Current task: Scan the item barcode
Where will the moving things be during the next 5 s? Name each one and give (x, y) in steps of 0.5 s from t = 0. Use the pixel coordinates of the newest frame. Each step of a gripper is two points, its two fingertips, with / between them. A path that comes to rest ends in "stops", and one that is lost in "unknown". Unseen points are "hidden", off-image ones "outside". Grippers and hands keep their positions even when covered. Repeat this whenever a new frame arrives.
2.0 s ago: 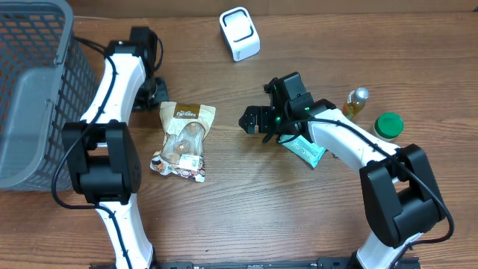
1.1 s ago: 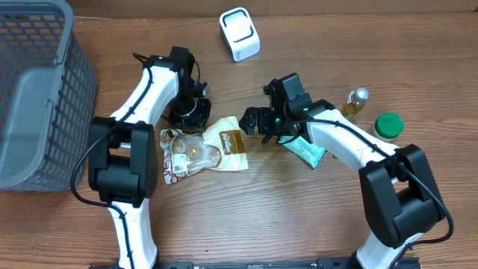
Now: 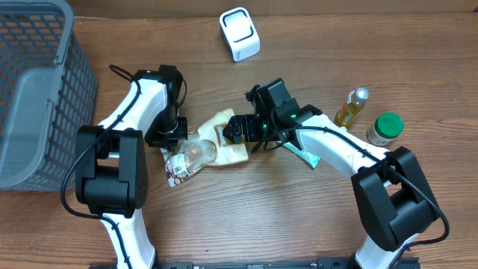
beige and brown snack pouch: (206, 148) (206, 160) (205, 161) (207, 159) (206, 159) (206, 157) (206, 159) (208, 160) (214, 158) (236, 101) hidden
robot's left gripper: (171, 149)/(171, 149) (172, 145)/(172, 145) (172, 146)/(172, 146) (172, 147)/(172, 147) (172, 147)/(172, 147) (172, 147)/(172, 147) (170, 146)/(172, 146) (145, 112)/(165, 109) (129, 112)/(164, 108) stops
robot's right gripper: (226, 133)/(254, 132) (218, 140)/(242, 139) (221, 147)/(246, 153) (224, 151)/(249, 162) (214, 150)/(239, 160) (211, 155)/(221, 158) (214, 157)/(220, 158) (219, 159)/(220, 159) (225, 156)/(225, 156) (245, 92)/(245, 92) (249, 14)/(249, 14)

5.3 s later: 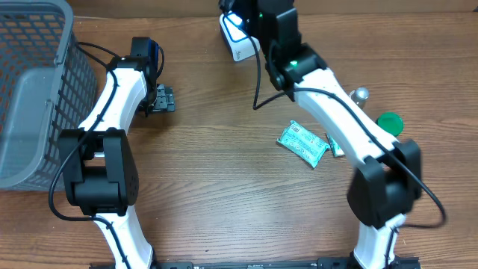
beige and brown snack pouch: hidden (236, 12) (234, 18) (234, 22) (240, 67) (246, 112) (246, 135) (245, 142) stops
robot's right gripper: outside (243, 17)/(243, 17) (241, 26)/(241, 26) (237, 33)/(237, 33) (244, 34)/(244, 34) (252, 108)/(252, 108) (255, 132)/(267, 129) (255, 119)/(286, 109) stops

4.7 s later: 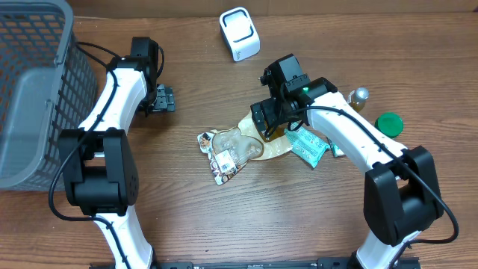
robot's left gripper: (129, 112)/(163, 108) (129, 112)/(163, 108) (129, 112)/(163, 108) (129, 112)/(163, 108) (129, 112)/(163, 108) (129, 112)/(163, 108) (129, 112)/(163, 108) (129, 112)/(163, 108) (129, 112)/(163, 108) (129, 112)/(163, 108) (123, 102)/(159, 97)
robot's right gripper: (256, 119)/(287, 109) (257, 114)/(289, 103) (287, 99)/(328, 87) (313, 139)/(357, 125) (322, 154)/(361, 143) (332, 155)/(374, 140) (331, 153)/(371, 139) (324, 158)/(361, 147) stops

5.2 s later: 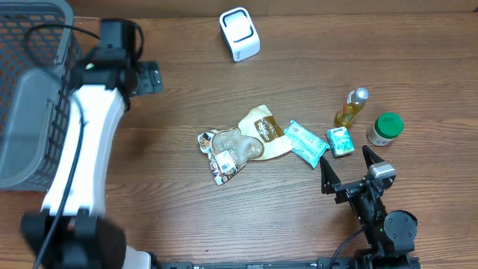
robot's left gripper: (108, 86)/(149, 79) (115, 112)/(155, 104) (135, 151)/(170, 143) (141, 157)/(174, 151) (140, 165)/(174, 160) (133, 165)/(168, 160) (125, 158)/(165, 157) stops

